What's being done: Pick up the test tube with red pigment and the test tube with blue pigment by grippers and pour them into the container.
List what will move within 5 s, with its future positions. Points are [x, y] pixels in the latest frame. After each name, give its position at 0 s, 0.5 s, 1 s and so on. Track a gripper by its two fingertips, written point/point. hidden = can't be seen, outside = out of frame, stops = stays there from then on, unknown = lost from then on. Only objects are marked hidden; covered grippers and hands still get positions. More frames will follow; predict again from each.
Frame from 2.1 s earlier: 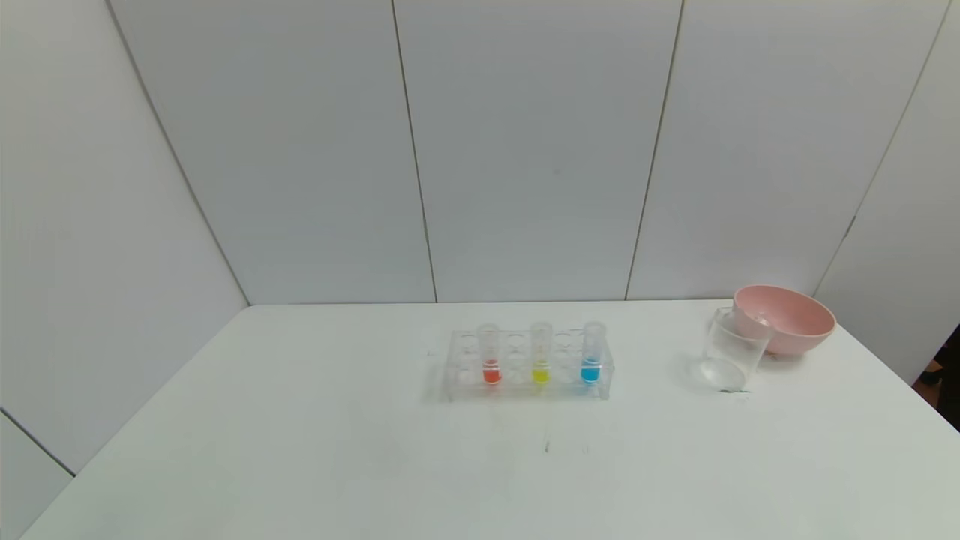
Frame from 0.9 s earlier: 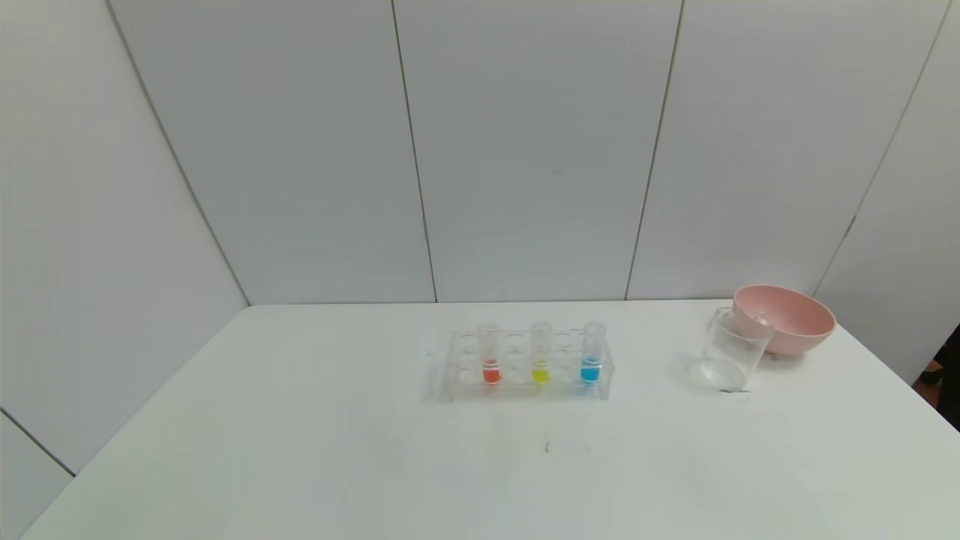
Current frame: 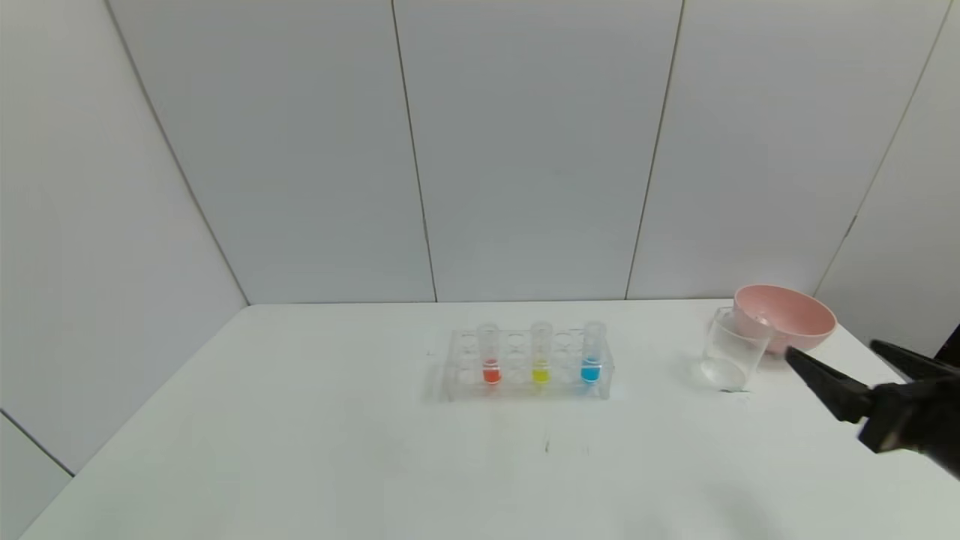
robot's right gripper: [769, 351]/[849, 343] [572, 352]/[652, 337] [486, 401]/[571, 379] [464, 412]/[547, 389] [445, 379]/[522, 363] [450, 351]/[518, 340] [452, 335]/[515, 324] [463, 329]/[511, 321] [477, 327]/[496, 325] [477, 321]/[496, 318] [474, 285]/[494, 282]

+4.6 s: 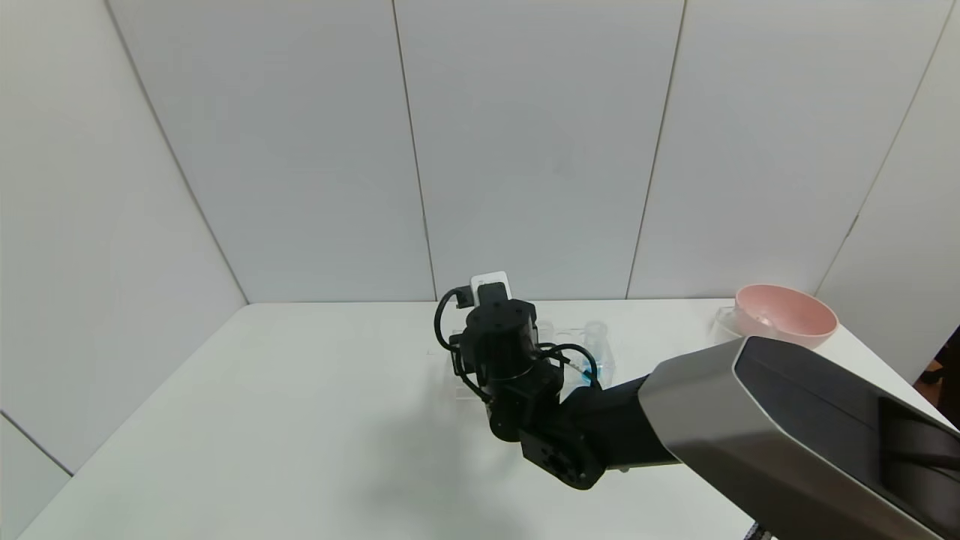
test tube with red pigment: hidden hidden hidden hidden [792, 343] [810, 318] [830, 289] [816, 278] [812, 279] [813, 291] [810, 292]
robot's right gripper: [476, 315]/[495, 312] [475, 282]/[495, 279] [478, 285]/[499, 281] [555, 322]/[573, 314] [759, 312]/[769, 304] [846, 285]/[856, 276] [807, 263]/[817, 256] [784, 264]/[793, 254] [780, 271]/[787, 259] [783, 294]/[785, 278] [779, 300]/[780, 283]

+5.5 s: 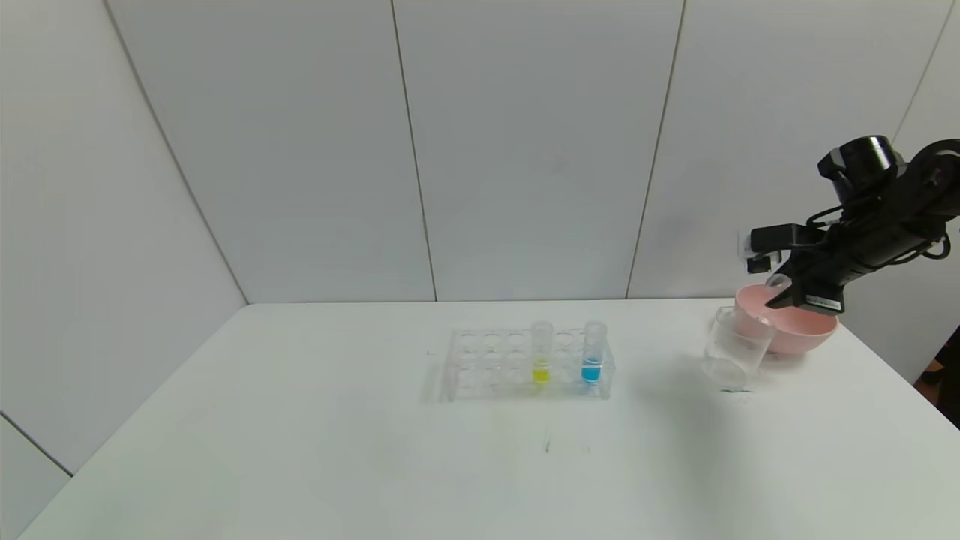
test tube with red pigment: [807, 294] [814, 297] [818, 300] [814, 297] [811, 289] [813, 281] [816, 273] [810, 272] [798, 275] [797, 283] [831, 301]
robot's right gripper: [771, 303]/[770, 286] [777, 306]/[776, 289] [779, 312]/[778, 295] [783, 308]/[781, 291] [783, 294]/[779, 276] [785, 288]/[780, 271] [787, 286]/[780, 268] [780, 286]/[774, 268] [755, 284]/[756, 266] [758, 274]/[765, 260] [806, 294]/[813, 284]

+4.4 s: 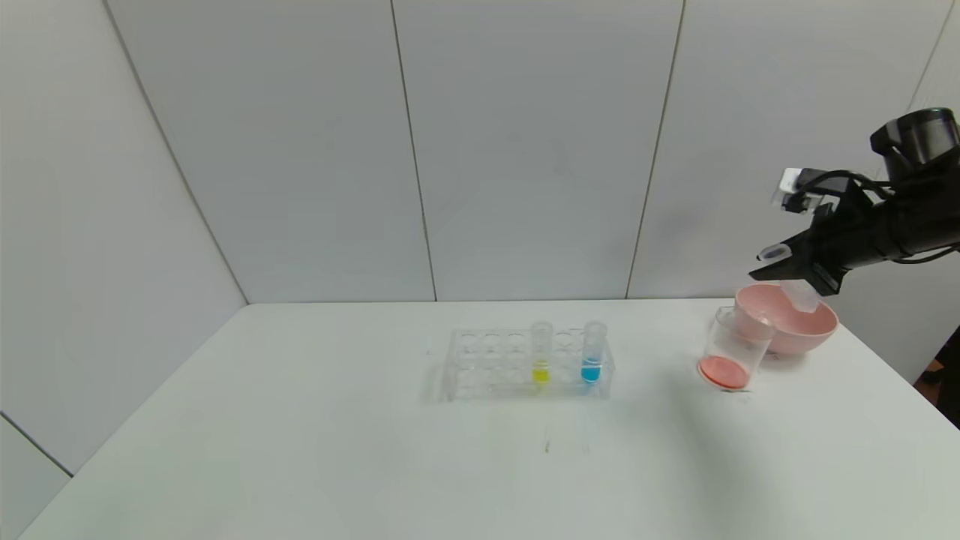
test tube with red pigment: [790, 279] [824, 297] [858, 315] [871, 315] [840, 284] [797, 281] [780, 305] [774, 310] stops
robot's right gripper: [755, 274]/[762, 260] [792, 289]/[799, 278] [856, 281]/[867, 276] [861, 290]/[872, 287] [820, 251]/[833, 248] [785, 255]/[799, 254] [776, 258]/[805, 254] [783, 268]/[824, 263] [775, 325]/[831, 322] [716, 393]/[793, 381] [628, 383]/[707, 374]

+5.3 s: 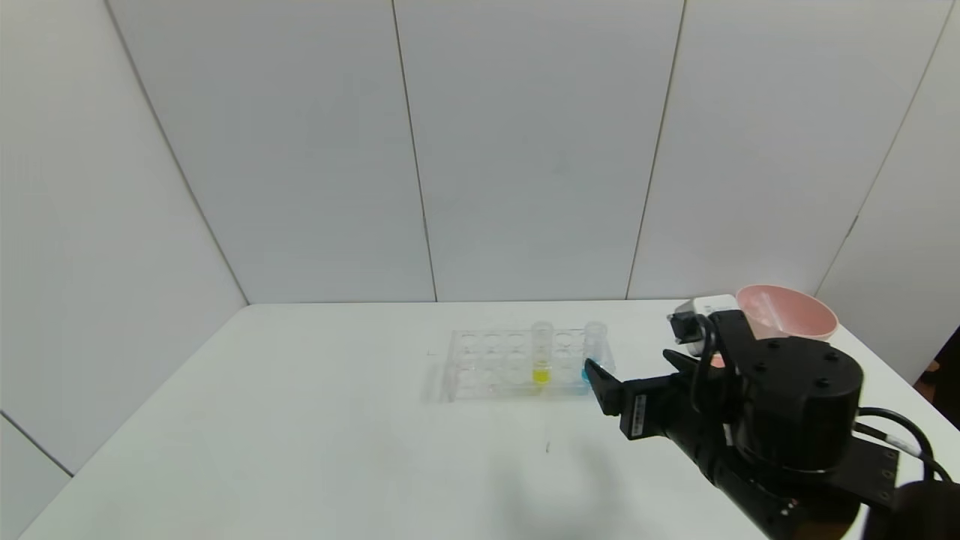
test tube with blue pigment: [593, 353] [593, 353] [593, 353] [593, 350] [594, 347] [594, 344] [598, 332] [602, 320] [673, 342] [822, 345] [860, 334]
robot's right gripper: [593, 358]/[668, 349] [576, 334]/[643, 326] [565, 340]/[628, 332] [569, 344]/[617, 337] [586, 341]/[603, 339] [588, 330]/[605, 328] [597, 301]/[615, 298] [599, 299]/[617, 297] [669, 333]/[683, 326] [846, 341]/[854, 329] [870, 325]/[879, 315]

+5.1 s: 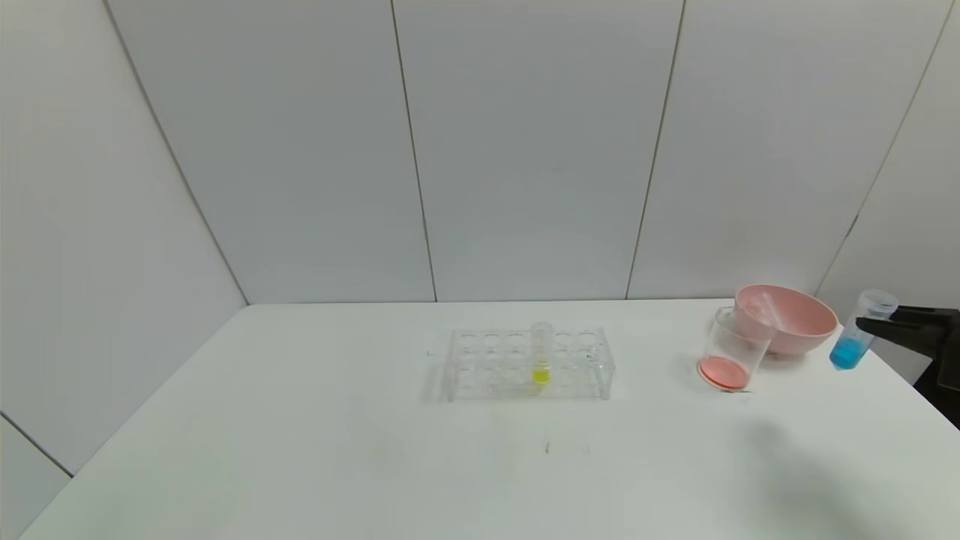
test tube with blue pigment: [862, 330] [850, 301] [843, 297] [826, 297] [822, 297] [816, 293] [815, 298] [811, 305] [810, 307] [806, 306] [802, 300]
robot's right gripper: [863, 320]/[872, 311] [845, 290]/[854, 281] [837, 292]/[843, 280] [812, 296]/[816, 283] [814, 299]/[815, 284] [803, 295]/[802, 280] [802, 301]/[799, 285] [796, 312]/[792, 296] [803, 316]/[798, 300] [801, 317]/[794, 301] [800, 306]/[791, 290]

